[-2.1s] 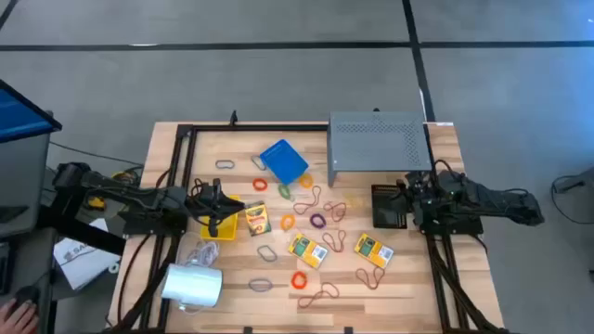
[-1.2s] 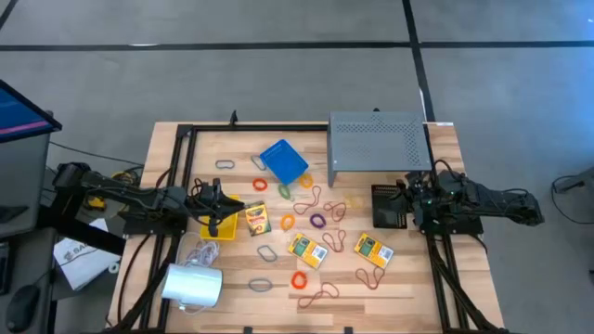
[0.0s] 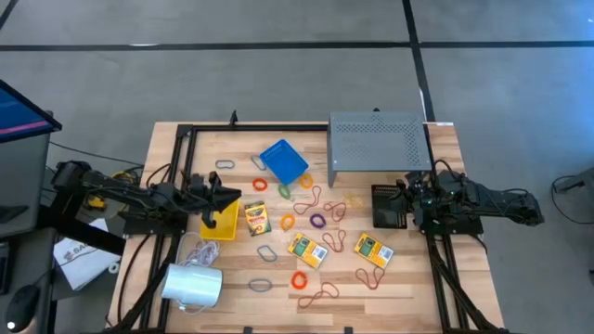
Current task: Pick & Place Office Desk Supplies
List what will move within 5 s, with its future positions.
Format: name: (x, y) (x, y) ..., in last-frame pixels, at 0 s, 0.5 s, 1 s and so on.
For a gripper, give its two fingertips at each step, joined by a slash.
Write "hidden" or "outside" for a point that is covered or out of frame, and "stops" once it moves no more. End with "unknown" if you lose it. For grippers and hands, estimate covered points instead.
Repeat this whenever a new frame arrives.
robot's left gripper: (242, 192)/(242, 194) (240, 186)/(240, 188) (236, 177)/(236, 178) (236, 176)/(236, 178) (236, 174)/(236, 176) (236, 174)/(236, 175) (238, 177)/(238, 179) (239, 179)/(239, 181) (241, 183)/(241, 185) stops
robot's right gripper: (378, 205)/(378, 205) (378, 205)/(378, 205) (378, 204)/(378, 203) (388, 180)/(387, 179) (387, 185)/(387, 184) (357, 195)/(356, 194) (353, 222)/(351, 214) (354, 238)/(352, 233) (357, 240)/(355, 236) stops

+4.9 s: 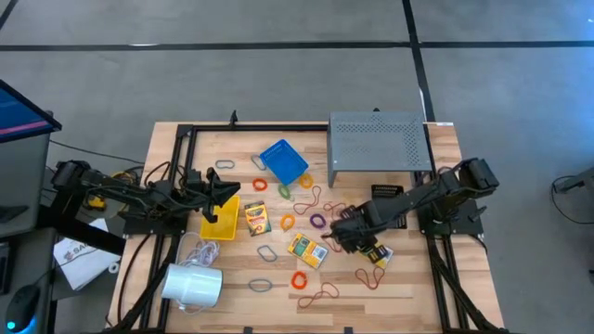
yellow crayon box: (374, 250) (374, 250) (375, 251) (377, 253) (378, 256) (376, 259) (375, 259) (373, 260) (369, 258) (366, 243) (375, 223)
robot's right gripper: (360, 243)/(357, 239) (363, 244)/(360, 238) (362, 244)/(358, 239) (367, 245)/(364, 240) (365, 245)/(364, 245) (367, 248)/(363, 241) (364, 245)/(362, 243) (364, 245)/(364, 245) (366, 242)/(366, 242) (369, 227)/(369, 227) (383, 209)/(383, 209)

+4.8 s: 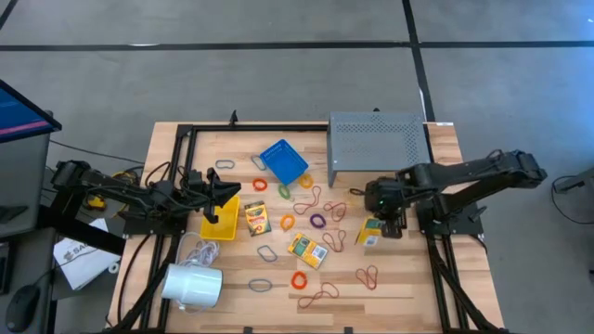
yellow crayon box: (370, 231) (381, 212) (385, 207) (388, 204) (389, 206) stops
robot's left gripper: (241, 184)/(241, 187) (241, 184)/(241, 186) (241, 183)/(241, 185) (241, 183)/(241, 185) (241, 183)/(241, 185) (241, 183)/(241, 185) (241, 183)/(241, 185) (241, 183)/(241, 185) (242, 186)/(242, 188) (244, 199)/(243, 201) (247, 204)/(246, 207)
robot's right gripper: (377, 216)/(377, 216) (391, 200)/(391, 200) (397, 192)/(397, 192) (395, 191)/(395, 191) (394, 197)/(394, 197) (393, 202)/(393, 202) (393, 208)/(393, 198) (376, 232)/(375, 225) (361, 261)/(361, 254) (352, 268)/(357, 263) (364, 280)/(369, 275)

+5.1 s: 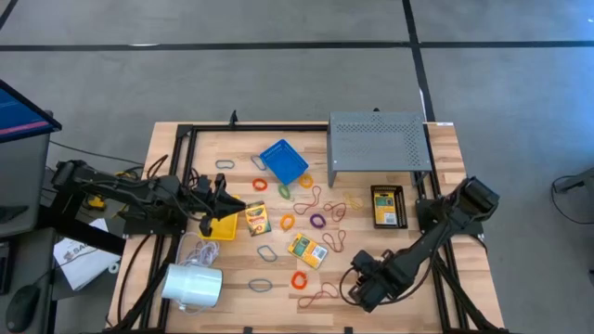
long red rubber band: (368, 276) (368, 276) (368, 276) (368, 276) (367, 276) hidden hidden (340, 263) (312, 233) (300, 220) (298, 218)
robot's left gripper: (246, 206)/(245, 208) (245, 208)/(245, 210) (245, 210)/(244, 212) (245, 209)/(244, 212) (245, 209)/(244, 212) (245, 209)/(244, 212) (245, 209)/(244, 211) (249, 214)/(248, 217) (274, 217)/(270, 228) (292, 217)/(288, 232) (297, 212)/(294, 226)
robot's right gripper: (365, 282)/(369, 277) (365, 278)/(370, 273) (366, 278)/(376, 270) (364, 281)/(371, 275) (368, 276)/(371, 274) (367, 276)/(367, 276) (356, 277)/(356, 277) (340, 259)/(340, 259) (313, 231)/(313, 231) (302, 216)/(302, 216) (299, 218)/(299, 218)

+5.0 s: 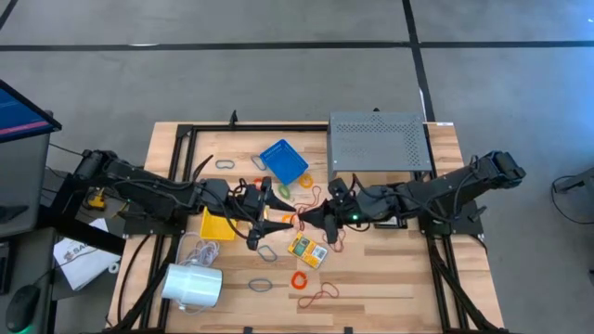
long red rubber band: (298, 218) (298, 217) (293, 213) (288, 209) (279, 200) (246, 186) (234, 191) (229, 199) (225, 207) stops
robot's left gripper: (297, 212)/(294, 226) (296, 213)/(294, 222) (295, 220)/(295, 220) (283, 210)/(283, 210) (267, 198)/(267, 199) (251, 189)/(251, 189) (248, 197)/(248, 197) (239, 204)/(239, 204) (233, 210)/(233, 210) (227, 211)/(227, 211) (222, 208)/(222, 208)
robot's right gripper: (299, 218)/(299, 218) (298, 216)/(298, 216) (297, 215)/(297, 214) (295, 219)/(296, 212) (294, 212)/(294, 205) (295, 204)/(293, 198) (294, 199)/(292, 194) (292, 202)/(292, 197) (292, 203)/(292, 198) (293, 208)/(292, 203) (293, 209)/(292, 204)

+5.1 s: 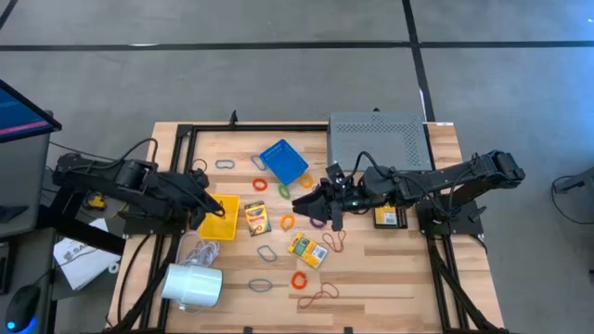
long red rubber band: (219, 207) hidden hidden hidden (226, 221) (227, 225) hidden hidden (228, 225) stops
robot's left gripper: (221, 208)/(221, 208) (213, 209)/(213, 209) (212, 212)/(212, 212) (211, 214)/(212, 216) (219, 215)/(223, 223) (224, 218)/(228, 228) (253, 237)/(250, 248) (257, 253)/(250, 265) (255, 272)/(248, 284) (258, 273)/(253, 285) (261, 275)/(257, 287)
robot's right gripper: (293, 209)/(292, 204) (293, 209)/(292, 204) (293, 209)/(292, 204) (293, 209)/(292, 204) (293, 211)/(292, 206) (293, 211)/(292, 206) (293, 212)/(293, 208) (295, 220)/(294, 215) (296, 225)/(295, 220) (298, 229)/(296, 224) (299, 232)/(297, 226)

